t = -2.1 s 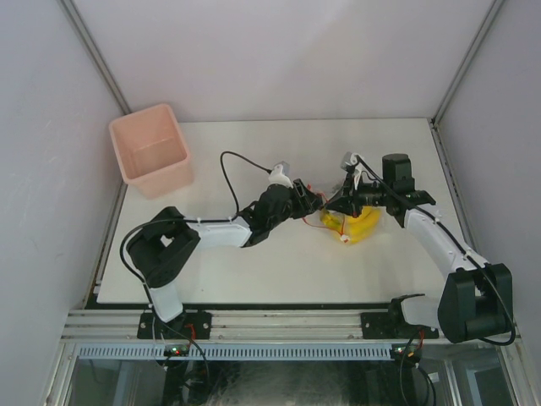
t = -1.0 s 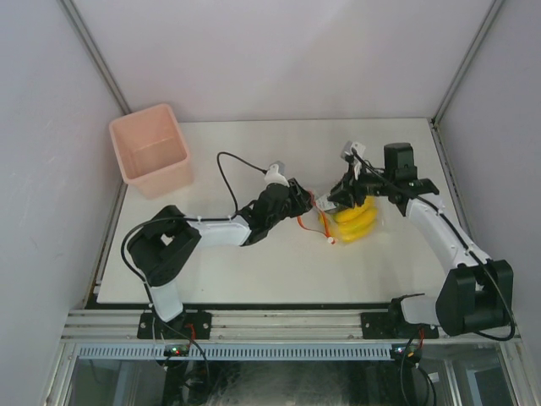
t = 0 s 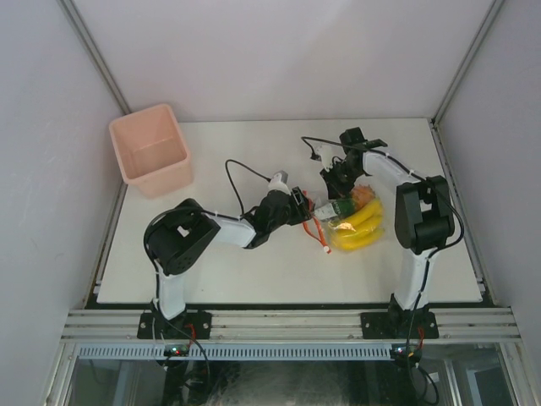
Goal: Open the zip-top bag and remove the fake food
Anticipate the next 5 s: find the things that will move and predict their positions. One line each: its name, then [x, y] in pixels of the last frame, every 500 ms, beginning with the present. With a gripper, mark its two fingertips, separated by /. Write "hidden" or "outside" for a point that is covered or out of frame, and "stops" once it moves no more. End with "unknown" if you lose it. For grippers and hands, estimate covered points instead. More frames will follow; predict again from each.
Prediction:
clear zip-top bag: [344, 219] [348, 222] [351, 226] [354, 229] [354, 231] [355, 232] [356, 232] [356, 231] [356, 229] [357, 227] [358, 226]
toy pineapple: [354, 200] [356, 203] [358, 205] [361, 208] [362, 209] [364, 210] [364, 209] hidden hidden hidden hidden
yellow toy banana bunch: [357, 226] [360, 228] [363, 231] [367, 233] stops
robot's left gripper: [309, 211]/[319, 208] [316, 212]/[325, 211] [317, 214]/[326, 214] [319, 217]/[328, 218] [319, 225]/[325, 229] [323, 224]/[329, 229] [330, 228]/[333, 231] [335, 226]/[339, 227] [334, 227]/[339, 228] [330, 219]/[338, 225] [333, 214]/[342, 217]
robot's right gripper: [331, 200]/[331, 200] [336, 194]/[338, 191] [338, 204]/[339, 203] [337, 210]/[337, 208] [345, 214]/[341, 194] [352, 219]/[348, 200] [344, 229]/[342, 200] [333, 237]/[344, 217] [343, 225]/[344, 223] [345, 216]/[346, 215] [344, 218]/[344, 218]

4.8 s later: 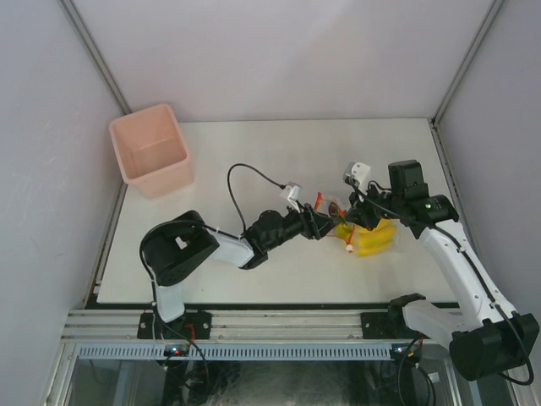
robot's left gripper: [329, 217]/[338, 220] [336, 213]/[346, 215] [338, 215]/[347, 216] [345, 213]/[348, 213] [342, 211]/[351, 211] [334, 214]/[347, 215] [342, 212]/[354, 213] [351, 213]/[351, 213] [346, 210]/[346, 210] [336, 210]/[336, 210] [328, 217]/[334, 217]
robot's right gripper: [344, 218]/[345, 217] [343, 218]/[344, 218] [343, 218]/[344, 218] [343, 219]/[343, 218] [346, 217]/[346, 216] [345, 217]/[346, 216] [344, 219]/[344, 218] [345, 218]/[345, 218] [357, 208]/[357, 207] [361, 203]/[362, 202] [358, 206]/[358, 205]

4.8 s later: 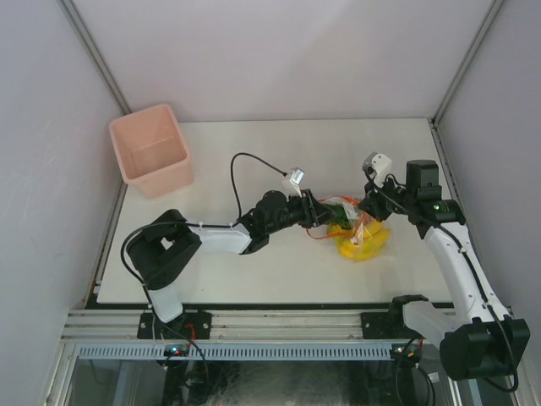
robot's left gripper: [333, 214]/[337, 214] [318, 219]/[324, 221] [318, 223]/[326, 227] [319, 222]/[332, 223] [324, 220]/[335, 220] [324, 221]/[335, 221] [324, 221]/[335, 221] [330, 223]/[335, 223] [333, 220]/[333, 220] [327, 217]/[327, 217] [335, 213]/[335, 213]
robot's right gripper: [359, 205]/[360, 205] [354, 209]/[354, 208] [351, 211]/[351, 210] [350, 211]/[350, 211] [347, 216]/[355, 205] [339, 228]/[346, 216] [348, 216]/[349, 216] [346, 216]/[346, 216] [348, 214]/[349, 213] [355, 204]/[355, 203] [342, 206]/[343, 206]

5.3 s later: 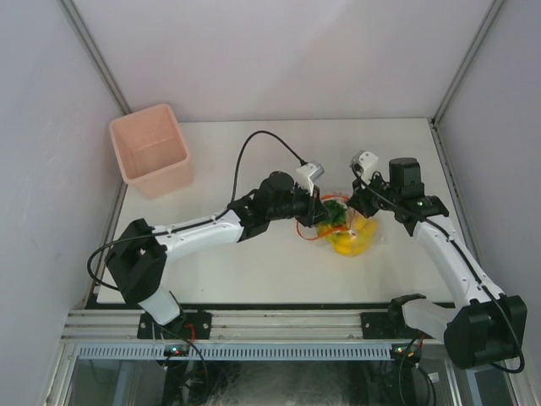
toy pineapple: [341, 215] [338, 211] [335, 207] [335, 209] [331, 205] [333, 210] [335, 216] [335, 218] [333, 218] [330, 212] [330, 213]
dark red toy fruit: hidden [309, 217] [309, 213] [310, 218] [310, 216] [313, 220] [315, 224] [314, 227] [310, 231] [310, 226] [311, 225]
robot's left gripper: [332, 215]/[332, 215] [333, 209]/[333, 209] [328, 202]/[328, 202] [327, 202]/[327, 202] [319, 200]/[319, 200] [320, 207]/[320, 207] [323, 216]/[323, 216] [321, 219]/[321, 219] [322, 220]/[322, 220] [315, 211]/[315, 211] [316, 214]/[316, 214]
robot's right gripper: [348, 202]/[349, 202] [342, 205]/[343, 205] [339, 213]/[349, 198] [336, 219]/[351, 201] [341, 218]/[359, 201] [345, 220]/[357, 205] [346, 209]/[352, 201] [340, 211]/[343, 206] [346, 202]/[347, 201] [353, 197]/[353, 196] [357, 197]/[357, 196]

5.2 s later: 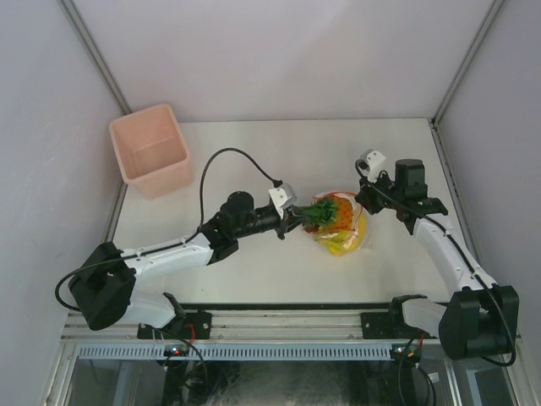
toy pineapple: [330, 213] [333, 209] [339, 205] [346, 191] [291, 169] [235, 147] [179, 125] [169, 126] [162, 128] [155, 129] [159, 135]
dark red toy fruit: [311, 225] [314, 222] [316, 220] [317, 214] stops
robot's left gripper: [311, 216]/[311, 216] [310, 207]/[310, 207] [323, 198]/[323, 198] [325, 188]/[325, 188] [284, 169]/[284, 169] [222, 149]/[222, 149] [164, 122]/[164, 122] [146, 113]/[146, 113] [141, 113]/[141, 113] [145, 118]/[145, 118] [143, 127]/[152, 116]

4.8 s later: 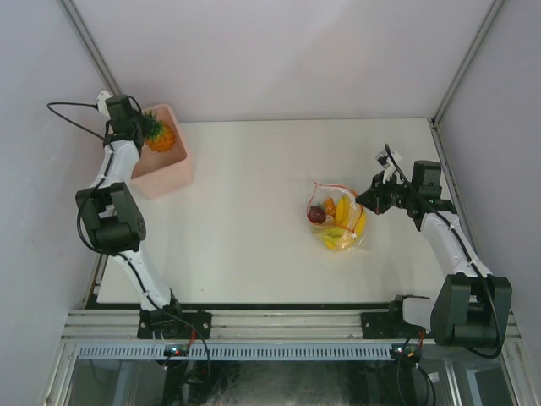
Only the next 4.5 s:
clear zip-top bag: [338, 217] [338, 217] [338, 217] [338, 217] [339, 218] [338, 218] [336, 219] [332, 220] [329, 222] [323, 222]
yellow toy banana bunch: [344, 224] [344, 224] [344, 224] [344, 224] [345, 224] [345, 224] [344, 224] [341, 223] [338, 223] [333, 222]
dark red toy fruit: [317, 214] [317, 214] [317, 214] [317, 215] [318, 215] [317, 215] [315, 216] [312, 222] [310, 229] [306, 231]
small orange toy food: [330, 206] [330, 206] [330, 206] [331, 206] [333, 206] [334, 206] [334, 207] [328, 208] [322, 208] [317, 207]
robot's left gripper: [147, 123]/[148, 122] [137, 127]/[153, 108] [141, 107]/[158, 88] [208, 109]/[227, 93] [252, 99]/[266, 79] [270, 92]/[285, 70] [278, 175]/[294, 172] [312, 209]/[316, 209] [306, 221]/[312, 220] [296, 229]/[309, 229]
robot's right gripper: [356, 199]/[357, 199] [356, 199]/[357, 199] [356, 199]/[357, 199] [357, 202]/[357, 202] [362, 203]/[363, 202] [361, 204]/[362, 203] [349, 207]/[349, 206] [338, 206]/[339, 206] [325, 211]/[326, 210] [320, 217]/[322, 213]

